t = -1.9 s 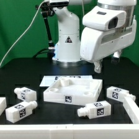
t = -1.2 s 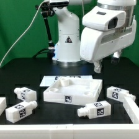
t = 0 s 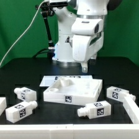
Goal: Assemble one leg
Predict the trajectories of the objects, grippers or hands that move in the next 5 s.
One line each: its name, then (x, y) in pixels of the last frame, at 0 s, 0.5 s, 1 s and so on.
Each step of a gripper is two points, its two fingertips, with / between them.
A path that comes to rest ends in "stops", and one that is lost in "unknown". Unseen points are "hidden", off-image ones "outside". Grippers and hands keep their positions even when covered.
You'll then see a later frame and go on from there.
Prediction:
white square tabletop: (73, 91) (73, 91) (73, 91) (73, 91) (72, 92) (70, 94) (72, 101) (74, 103) (73, 105) (71, 108) (70, 109)
white threaded table leg: (95, 110) (95, 110) (95, 110) (95, 110) (95, 110) (96, 111) (105, 115) (111, 116) (113, 117) (114, 117) (115, 117)
gripper: (87, 71)/(93, 64) (83, 74)/(88, 67) (81, 81)/(86, 75) (80, 88)/(85, 81) (82, 85)/(83, 84) (81, 86)/(81, 85) (81, 91)/(81, 90) (81, 93)/(82, 92) (78, 98)/(78, 97) (79, 99)/(79, 98) (77, 97)/(79, 90)

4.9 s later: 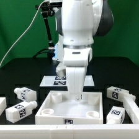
gripper: (78, 100)/(79, 94) (68, 89)/(71, 82) (66, 88)/(72, 81) (38, 89)/(54, 84) (32, 89)/(51, 84) (14, 89)/(32, 84) (24, 88)/(43, 84) (24, 86)/(43, 84) (26, 88)/(44, 83) (19, 88)/(36, 82) (19, 92)/(35, 85)

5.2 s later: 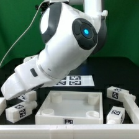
white square tabletop: (70, 109) (70, 109) (70, 109) (69, 109) (67, 110) stops
white threaded table leg: (26, 94) (26, 94) (26, 94) (26, 94) hidden hidden (20, 82) (20, 85) (36, 77) (40, 77) (44, 77)
gripper: (17, 95)/(34, 88) (16, 95)/(33, 88) (19, 98)/(37, 91) (17, 100)/(34, 93) (19, 97)/(33, 92) (22, 96)/(30, 93) (20, 83)/(28, 81) (19, 84)/(27, 81) (34, 72)/(43, 70) (35, 69)/(45, 68) (43, 62)/(54, 62)

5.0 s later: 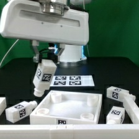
white threaded table leg: (44, 77) (55, 78) (66, 78) (76, 80) (80, 85) (84, 91) (88, 96) (89, 100) (87, 104) stops
gripper: (43, 62)/(54, 62) (54, 58)/(65, 59) (74, 57)/(86, 57) (74, 71)/(86, 69) (79, 74)/(90, 72) (78, 77)/(90, 76) (82, 82)/(94, 81) (83, 86)/(94, 85) (81, 90)/(92, 89) (74, 87)/(93, 86) (70, 80)/(98, 77)

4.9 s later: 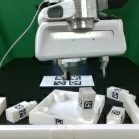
gripper: (69, 79)/(97, 76) (76, 82)/(102, 77) (76, 89)/(103, 85) (71, 97)/(98, 93) (79, 96)/(90, 94) (79, 95)/(91, 95) (80, 94)/(91, 96) (81, 94)/(89, 97) (77, 92)/(98, 97) (74, 94)/(101, 95) (71, 97)/(100, 95)

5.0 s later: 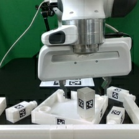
white square tabletop: (70, 109) (70, 109) (70, 109) (70, 109) (70, 110) (69, 112) stops
white threaded table leg: (86, 104) (86, 104) (86, 104) (85, 104) (86, 105) (91, 104) (93, 104) stops
gripper: (71, 97)/(100, 95) (71, 100)/(97, 96) (76, 99)/(93, 96) (79, 99)/(91, 97) (79, 98)/(91, 99) (87, 97)/(94, 101) (85, 96)/(104, 102) (80, 98)/(108, 100) (80, 100)/(108, 98) (82, 100)/(103, 97) (87, 100)/(99, 98)

